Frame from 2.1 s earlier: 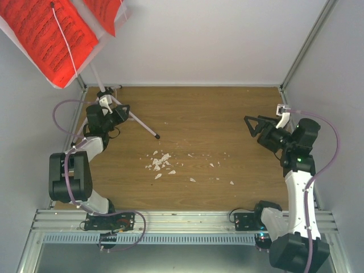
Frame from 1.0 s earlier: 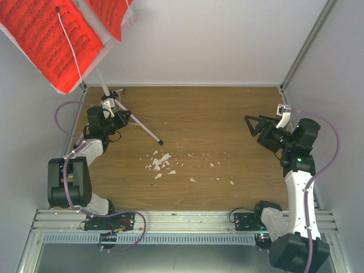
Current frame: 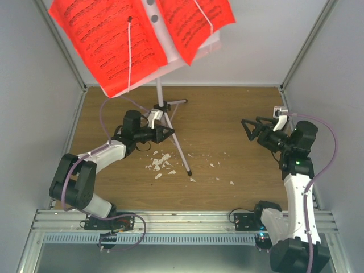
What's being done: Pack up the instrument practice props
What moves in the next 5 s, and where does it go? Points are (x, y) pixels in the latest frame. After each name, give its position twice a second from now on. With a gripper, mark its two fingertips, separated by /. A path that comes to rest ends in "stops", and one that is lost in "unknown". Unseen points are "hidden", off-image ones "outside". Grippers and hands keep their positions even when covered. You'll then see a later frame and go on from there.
white perforated music stand: (156, 64) (182, 65) (198, 65) (198, 65) (198, 65) (198, 64) (203, 64) (209, 62) stops
red sheet music page: (192, 22) (225, 27) (245, 31) (245, 31) (245, 31) (243, 31) (244, 37) (247, 39) stops
red sheet music page with folded edge: (111, 41) (139, 38) (156, 36) (156, 36) (156, 36) (156, 35) (162, 33) (169, 31) stops
robot's left gripper: (173, 131)/(174, 132) (192, 136)/(193, 137) (192, 135)/(197, 141) (161, 114)/(175, 122) (129, 104)/(149, 110) (123, 107)/(144, 112) (121, 107)/(143, 112) (120, 108)/(142, 112) (116, 108)/(139, 112) (117, 108)/(139, 113) (152, 92)/(166, 106)
robot's right gripper: (242, 121)/(256, 118) (233, 126)/(246, 120) (226, 124)/(238, 116) (203, 113)/(212, 104) (192, 98)/(198, 90) (186, 94)/(188, 92) (194, 94)/(197, 92) (197, 94)/(209, 91) (212, 119)/(230, 117) (252, 110)/(271, 113) (260, 104)/(277, 100)

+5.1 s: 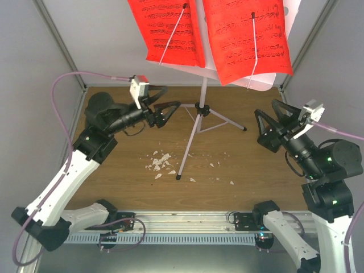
red sheet music page: (247, 39) (247, 39) (247, 39) (247, 39) (248, 38) (244, 38) (214, 52) (189, 97) (192, 132) (213, 147) (256, 154)
robot's left gripper: (167, 88)/(179, 103) (194, 68)/(204, 81) (207, 50)/(217, 59) (216, 51)/(221, 57) (222, 52)/(223, 52) (222, 52)/(222, 52) (197, 81)/(197, 81) (170, 124)/(170, 124) (177, 150)/(177, 150) (204, 166)/(204, 166) (236, 164)/(236, 164)
robot's right gripper: (256, 110)/(272, 100) (249, 84)/(262, 76) (253, 63)/(265, 57) (250, 57)/(259, 52) (255, 50)/(256, 50) (254, 51)/(255, 50) (256, 51)/(256, 50) (258, 51)/(259, 51) (254, 57)/(266, 51) (241, 85)/(267, 68) (249, 102)/(277, 85)

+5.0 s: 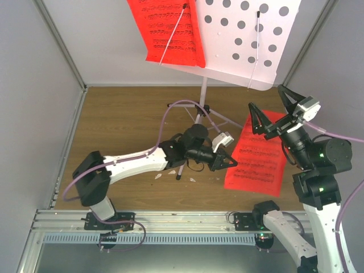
red sheet music page: (259, 155) (243, 170) stops
robot's left gripper: (236, 164)/(236, 164) (228, 177)/(228, 177) (225, 172)/(230, 175) (207, 148)/(222, 159) (164, 115)/(182, 124) (148, 81)/(165, 92) (153, 50)/(165, 59) (160, 39)/(169, 45) (167, 39)/(172, 43) (176, 38)/(180, 41) (177, 40)/(177, 40)
robot's right gripper: (250, 102)/(278, 86) (250, 107)/(277, 93) (249, 107)/(276, 93) (246, 107)/(272, 93) (227, 114)/(244, 103) (182, 117)/(199, 103) (195, 52)/(222, 40) (192, 46)/(212, 37) (189, 39)/(205, 31) (188, 35)/(199, 29) (194, 31)/(194, 31)

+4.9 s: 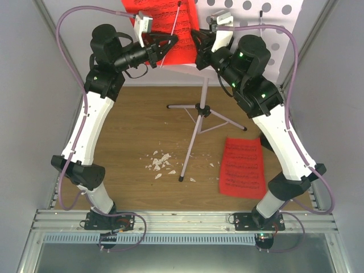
red sheet music page with folded edge: (167, 30) (167, 30) (209, 31) (253, 57) (229, 103) (205, 150) (192, 173) (207, 162) (222, 149) (233, 154) (235, 156)
robot's left gripper: (177, 38)/(178, 39) (175, 41)/(175, 42) (175, 41)/(175, 41) (174, 37)/(179, 43) (153, 44)/(169, 59) (132, 83)/(152, 92) (122, 101)/(144, 106) (121, 104)/(144, 110) (122, 106)/(144, 112) stops
robot's right gripper: (193, 31)/(194, 31) (195, 31)/(195, 31) (250, 35)/(250, 35) (345, 60)/(345, 60) (295, 83)/(295, 83) (211, 115)/(211, 115) (202, 152)/(202, 152) (227, 145)/(228, 145) (246, 149)/(246, 149) (250, 167)/(250, 167) (253, 163)/(255, 165)

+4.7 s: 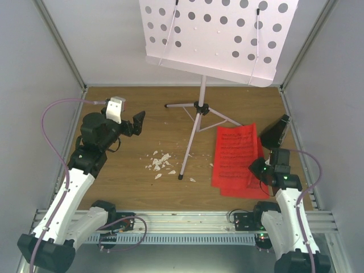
robot's right gripper: (252, 166)/(252, 166) (252, 160)/(258, 166) (246, 139)/(257, 150) (209, 126)/(216, 127) (205, 115)/(210, 115) (204, 113)/(206, 113) (205, 113)/(206, 113) (204, 111)/(206, 109) (206, 110)/(209, 107) (211, 109)/(227, 101) (209, 116)/(216, 124)

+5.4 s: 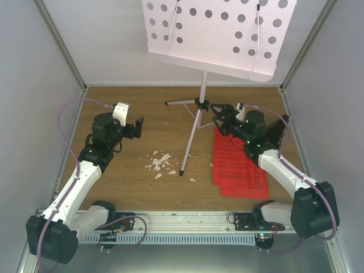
robot's right gripper: (211, 106)/(213, 118) (209, 106)/(211, 117) (207, 105)/(208, 114) (206, 105)/(206, 112) (206, 105)/(206, 110) (207, 107)/(209, 110) (207, 106)/(214, 110) (214, 107)/(217, 117) (210, 105)/(211, 116) (209, 107)/(210, 113) (210, 108)/(210, 110)

